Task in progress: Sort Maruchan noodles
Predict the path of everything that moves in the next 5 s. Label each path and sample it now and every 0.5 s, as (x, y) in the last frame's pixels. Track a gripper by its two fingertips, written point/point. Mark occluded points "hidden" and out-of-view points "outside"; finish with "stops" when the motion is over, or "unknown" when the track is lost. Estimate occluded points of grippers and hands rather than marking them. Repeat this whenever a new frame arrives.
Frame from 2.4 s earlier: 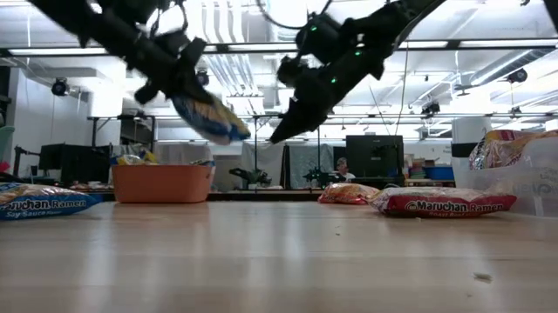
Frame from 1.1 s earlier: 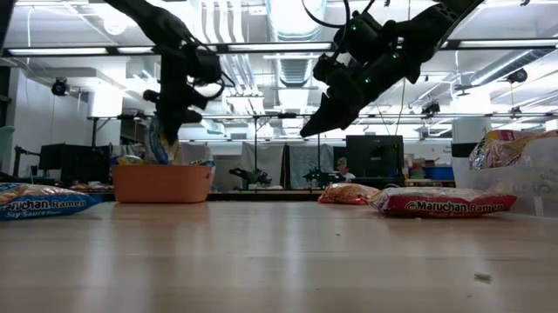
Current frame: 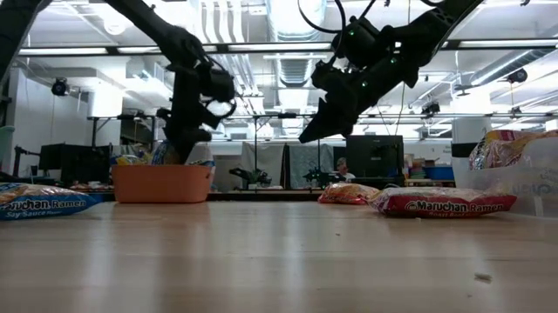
dark red ramen packet: (443, 202) (443, 202) (443, 202) (415, 202) (366, 201) (357, 201) stops
robot's left gripper: (176, 159)/(181, 163) (199, 105)/(207, 108) (225, 69)/(231, 66) (226, 71)/(232, 68) (231, 78)/(237, 75) (240, 92)/(246, 90) (253, 108)/(260, 108) (254, 108)/(261, 108) (256, 107)/(263, 105) (280, 140)/(284, 137) (301, 153)/(307, 152)
robot's right gripper: (303, 138)/(303, 138) (308, 114)/(308, 114) (394, 146)/(394, 146) (443, 190)/(443, 190) (329, 151)/(329, 151) (329, 158)/(329, 158) (345, 180)/(345, 180) (348, 148)/(348, 148) (362, 134)/(362, 134) (372, 145)/(372, 145) (385, 143)/(386, 143)

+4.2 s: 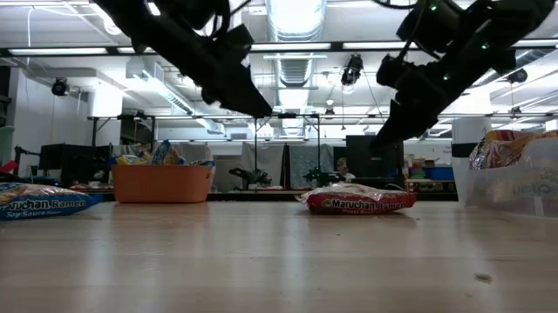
dark red ramen packet: (357, 201) (357, 201) (357, 201) (356, 200) (354, 199) (346, 192) (341, 188) (340, 188) (339, 188) (386, 155) (447, 114)
robot's left gripper: (263, 113)/(268, 110) (292, 147)/(297, 145) (305, 160)/(310, 160) (311, 186)/(311, 186) (305, 208)/(306, 209) (304, 210)/(304, 211) (303, 211)/(304, 212) (303, 211)/(304, 212) (301, 202)/(301, 202) (281, 106)/(281, 106) (264, 33)/(264, 32)
robot's right gripper: (369, 145)/(369, 145) (380, 144)/(380, 144) (384, 150)/(389, 154) (367, 173)/(384, 182) (366, 176)/(387, 188) (348, 189)/(369, 204) (328, 172)/(342, 188) (331, 176)/(337, 183) (333, 174)/(333, 174) (338, 133)/(338, 133) (387, 67)/(387, 67)

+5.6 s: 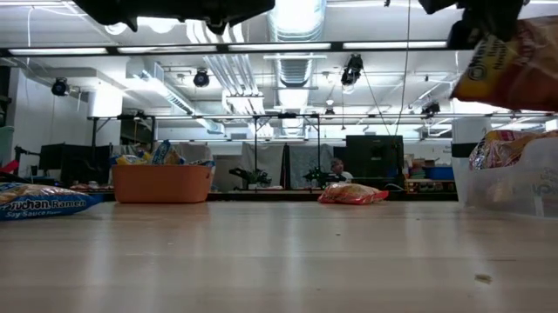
dark red ramen packet: (519, 65) (531, 101) (544, 137) (551, 158) (551, 156) (551, 156) (552, 159) stops
robot's left gripper: (271, 4)/(271, 3) (271, 5)/(272, 4) (271, 10)/(271, 9) (271, 12)/(271, 11) (271, 15)/(271, 14) (271, 16)/(271, 15) (271, 19)/(271, 18) (271, 19)/(271, 18) (270, 22)/(270, 21) (259, 35)/(260, 35) (235, 39)/(234, 39)
robot's right gripper: (502, 40)/(502, 40) (543, 64)/(543, 64) (550, 97)/(550, 97) outside/(545, 121) (536, 104)/(515, 114) (519, 95)/(517, 96) (513, 137)/(513, 137) (517, 178)/(516, 178) (484, 136)/(484, 136) (356, 129)/(356, 129) (350, 169)/(350, 169)

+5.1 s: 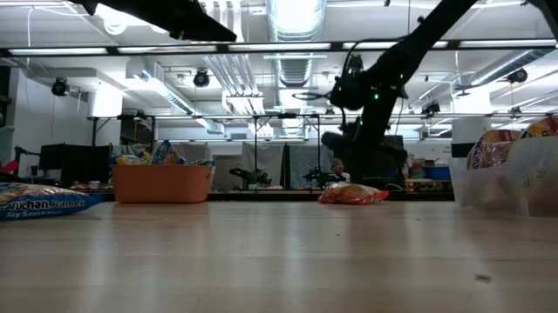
orange-red ramen packet: (352, 194) (339, 194) (325, 195) (315, 196) stops
robot's left gripper: (234, 38)/(234, 38) (236, 45)/(236, 45) (237, 47)/(237, 47) (237, 46)/(237, 46) (237, 46)/(237, 46) (257, 74)/(257, 74) (264, 138)/(265, 137) (261, 167)/(267, 160) (268, 188)/(289, 169) (277, 197)/(298, 179) (282, 194)/(292, 186)
robot's right gripper: (354, 178)/(354, 178) (351, 197)/(351, 197) (334, 197)/(334, 197) (324, 197)/(324, 197) (320, 185)/(320, 185) (335, 158)/(335, 158) (346, 194)/(346, 194) (349, 200)/(349, 200) (349, 202)/(349, 202) (347, 202)/(347, 202) (343, 200)/(343, 200)

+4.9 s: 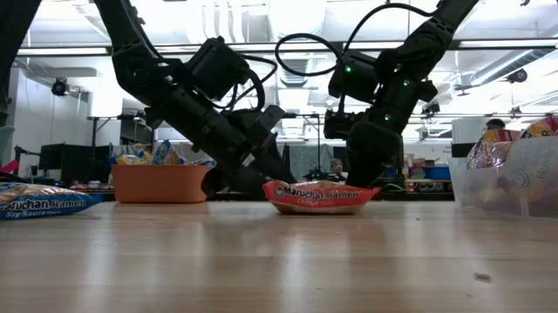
orange-red ramen packet: (320, 197) (313, 194) (298, 118) (241, 31) (108, 9) (32, 31) hidden hidden hidden hidden hidden
robot's left gripper: (280, 195)/(293, 184) (287, 183)/(288, 182) (287, 94)/(287, 93) (244, 2)/(244, 2) outside outside outside outside outside outside outside
robot's right gripper: (344, 200)/(344, 200) (338, 150)/(338, 150) (340, 101)/(340, 101) (339, 102)/(339, 102) (337, 99)/(337, 99) (337, 99)/(337, 99) (337, 100)/(337, 100) (333, 95)/(333, 95) stops

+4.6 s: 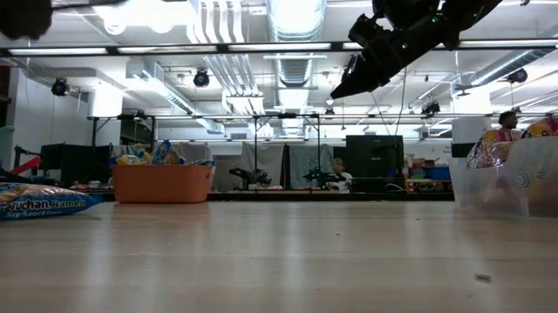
blue ramen packet: (39, 201) (39, 201) (39, 201) (39, 201) (39, 201) (51, 199) (171, 199) (219, 199) stops
robot's left gripper: outside outside outside outside (47, 142)/(46, 142) (57, 202)/(57, 203) (236, 132)/(235, 132) (244, 131)/(242, 132) (247, 137)/(245, 138) (237, 149)/(236, 150) (208, 167)/(205, 169)
robot's right gripper: (333, 95)/(333, 95) (333, 94)/(333, 94) (333, 95)/(333, 95) (333, 95)/(333, 95) (334, 96)/(334, 96) (336, 99)/(336, 99) (340, 104)/(340, 104) (348, 129)/(348, 129) (348, 98)/(348, 98) (348, 108)/(348, 108) (315, 138)/(315, 138)

